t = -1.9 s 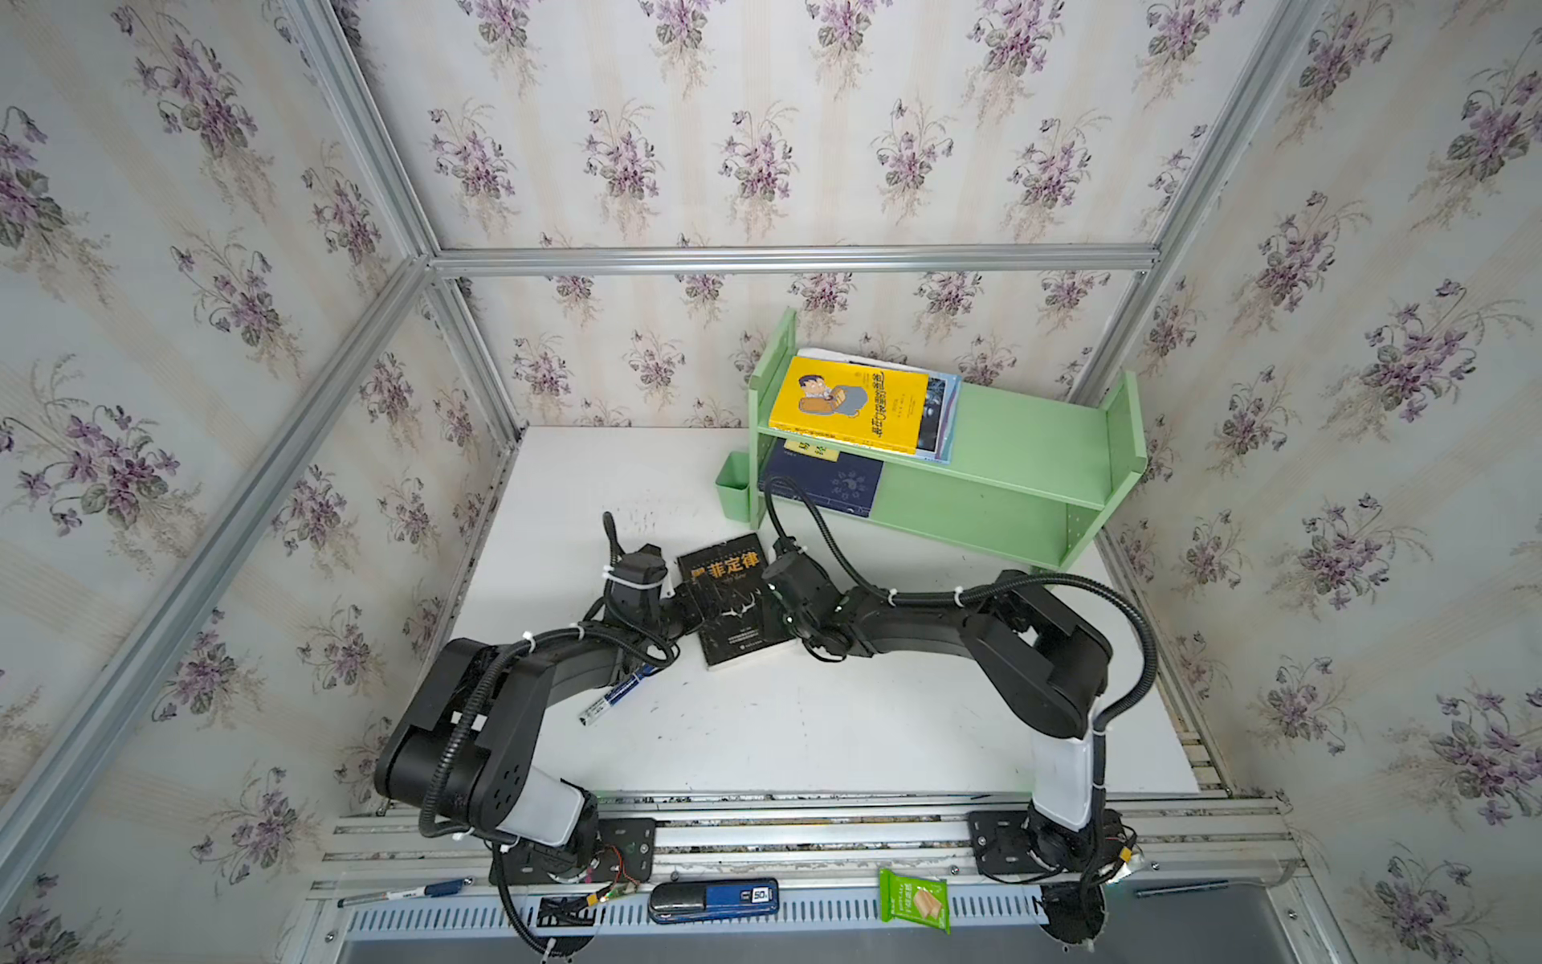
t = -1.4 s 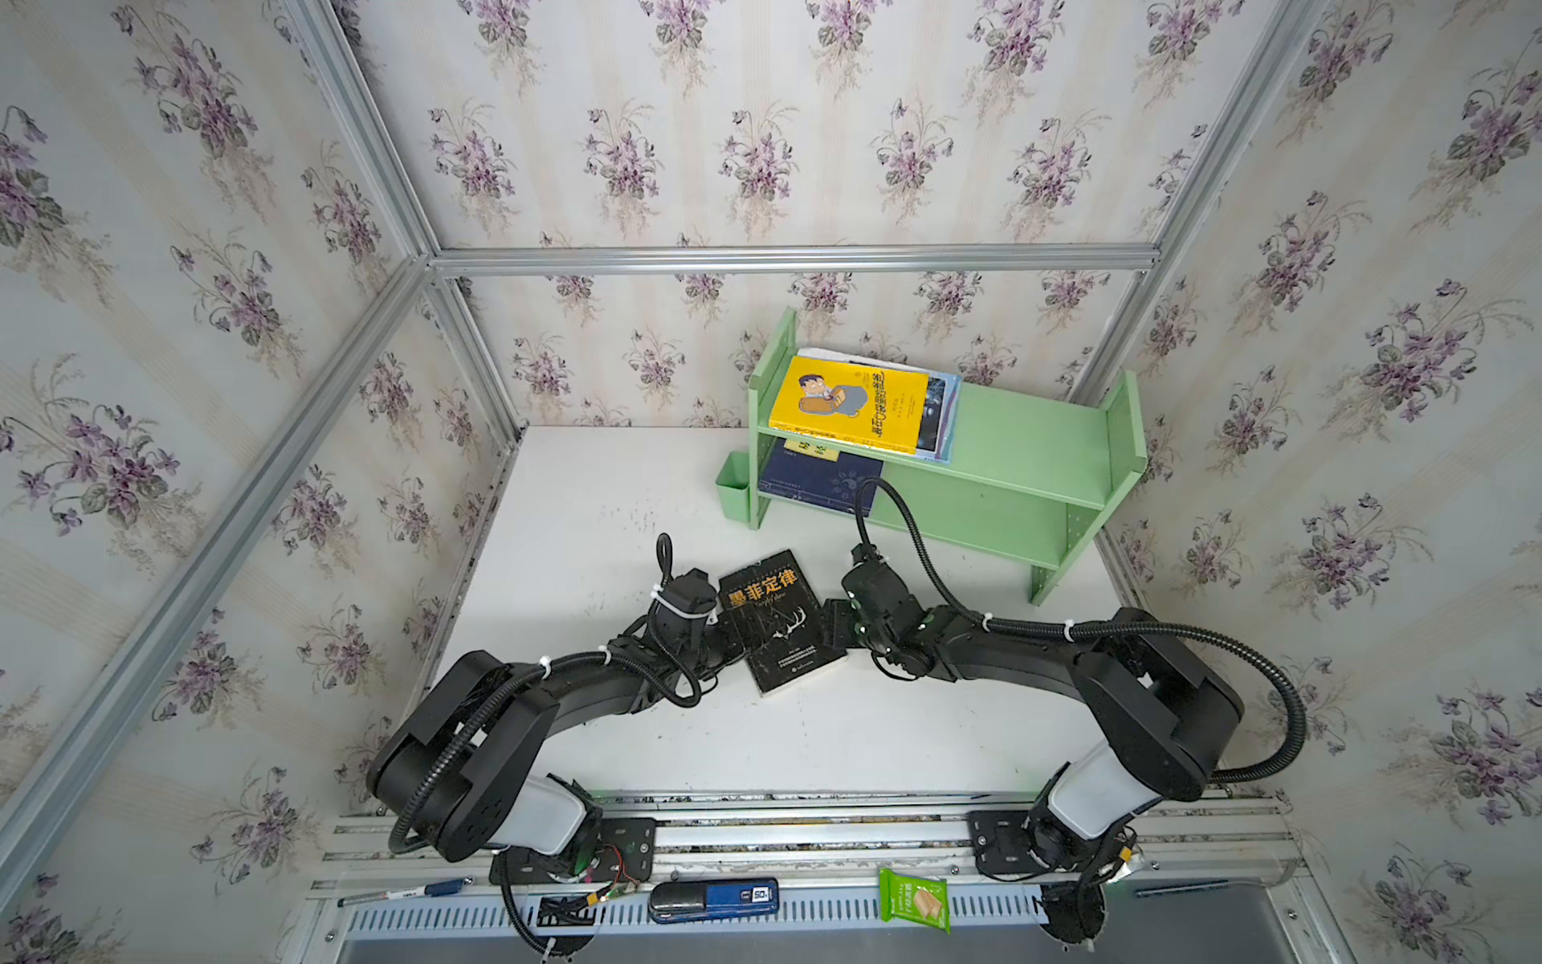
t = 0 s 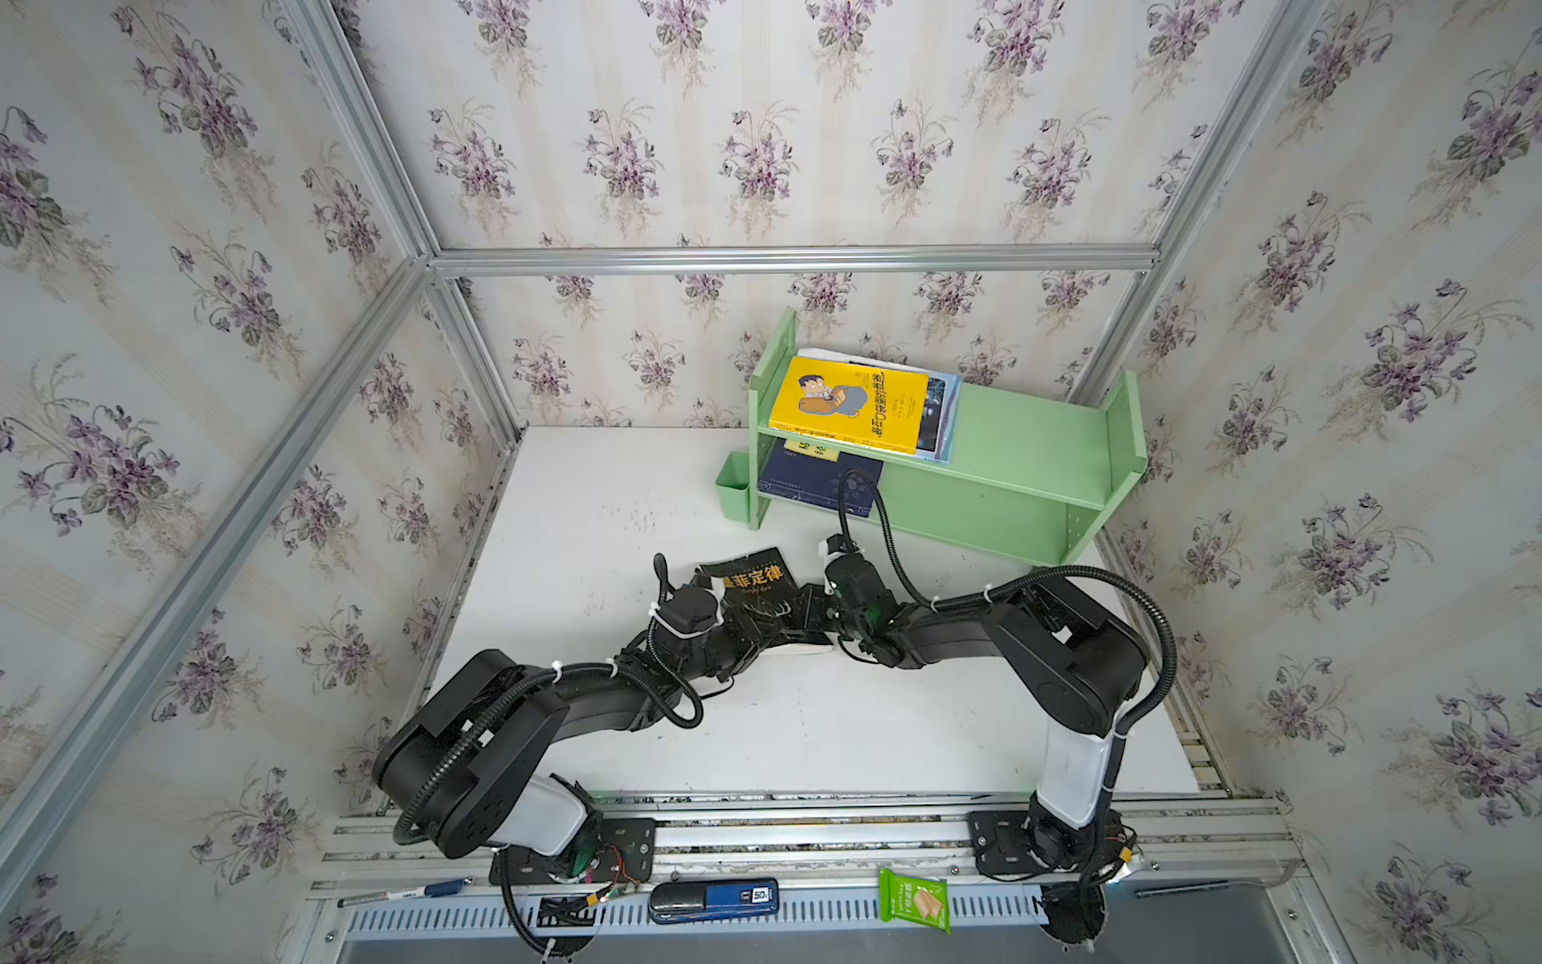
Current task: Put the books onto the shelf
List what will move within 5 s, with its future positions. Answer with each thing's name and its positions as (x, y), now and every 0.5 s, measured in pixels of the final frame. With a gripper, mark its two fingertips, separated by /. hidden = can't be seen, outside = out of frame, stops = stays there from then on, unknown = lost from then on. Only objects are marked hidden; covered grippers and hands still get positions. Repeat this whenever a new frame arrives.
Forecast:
black book with antler cover: (761, 600) (766, 590) (720, 506) (784, 402) (825, 351) (834, 348) (864, 364) (899, 384) (889, 402) (876, 403) (870, 385)
robot's left gripper: (773, 635)/(782, 625) (767, 630)/(773, 626) (719, 564)/(726, 565) (784, 447)/(790, 446) (829, 413)/(833, 410) (835, 413)/(838, 411) (841, 415)/(851, 408) (823, 410)/(839, 400) (842, 413)/(846, 409) (831, 402)/(833, 399) (834, 391)/(835, 387)
robot's right gripper: (789, 602)/(804, 603) (794, 586)/(822, 588) (858, 509)/(899, 493) (847, 501)/(866, 488) (849, 453)/(853, 449) (869, 409)/(866, 413) (886, 395)/(882, 398) (952, 414)/(947, 416) (942, 437)/(937, 439) (949, 437)/(935, 450) (914, 441)/(911, 451)

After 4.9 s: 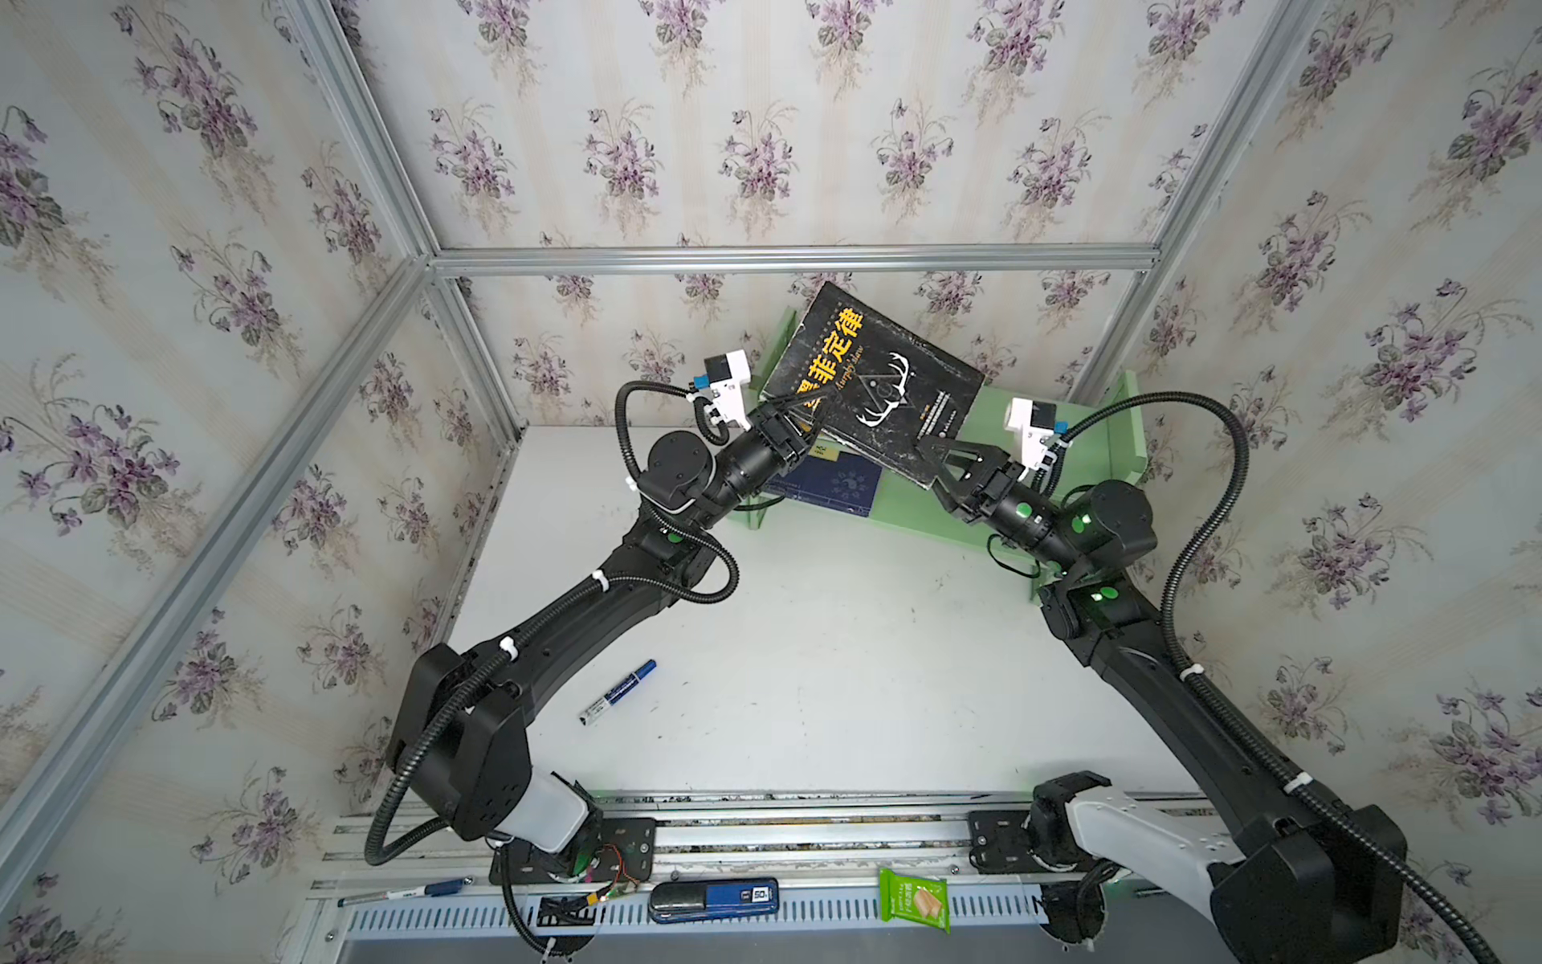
robot's left gripper: (834, 392)/(836, 388) (832, 394)/(835, 384) (738, 428)/(751, 399) (709, 448)/(730, 418) (709, 450)/(731, 419) (714, 449)/(736, 417) (736, 446)/(757, 414) (746, 443)/(767, 411) (753, 442)/(774, 409) (769, 444)/(790, 409) (786, 445)/(802, 410)
robot's right gripper: (920, 441)/(915, 452) (916, 425)/(916, 429) (936, 406)/(936, 412) (921, 394)/(922, 400) (898, 394)/(900, 400) (892, 399)/(894, 406) stops

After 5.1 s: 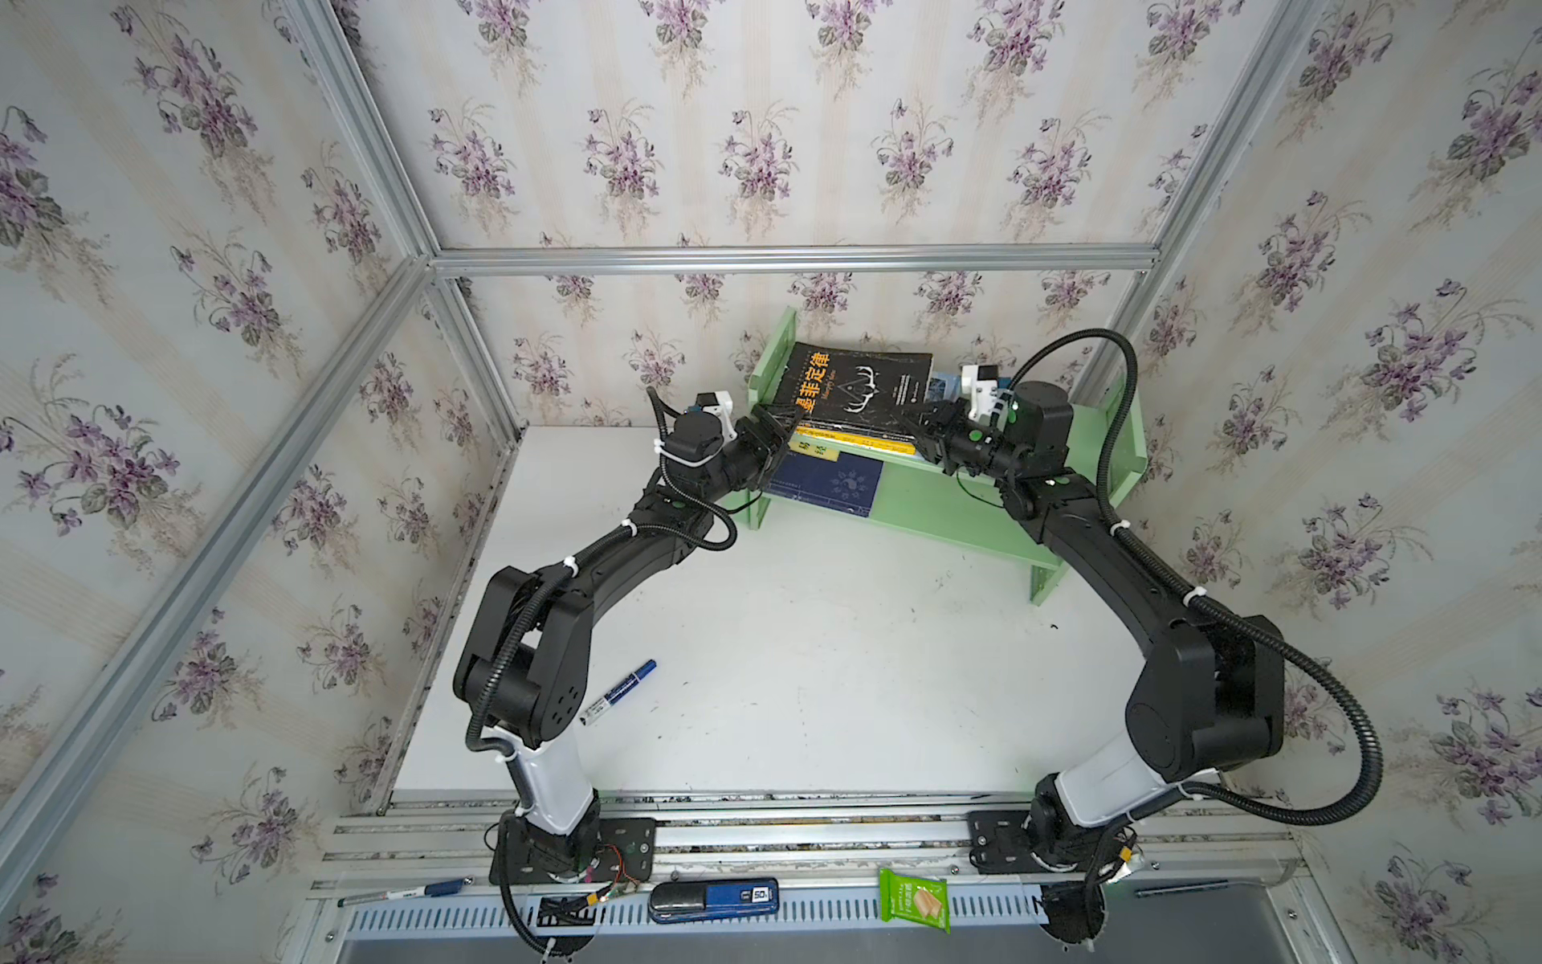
robot's left gripper: (788, 443)/(803, 410) (789, 436)/(800, 410) (792, 437)/(803, 410) (793, 437)/(804, 410) (793, 439)/(805, 410) (775, 441)/(797, 408) (696, 502)/(739, 492) (587, 576)/(651, 564) (549, 588)/(615, 573) (551, 580)/(614, 567) (566, 554)/(628, 547)
robot's right gripper: (895, 410)/(897, 417) (897, 401)/(906, 418) (909, 409)/(916, 418) (915, 410)/(923, 418) (916, 409)/(924, 415) (921, 394)/(945, 409) (944, 500)/(988, 508) (979, 585)/(1034, 594) (976, 579)/(1035, 583) (962, 565)/(1019, 564) (967, 559)/(1027, 562)

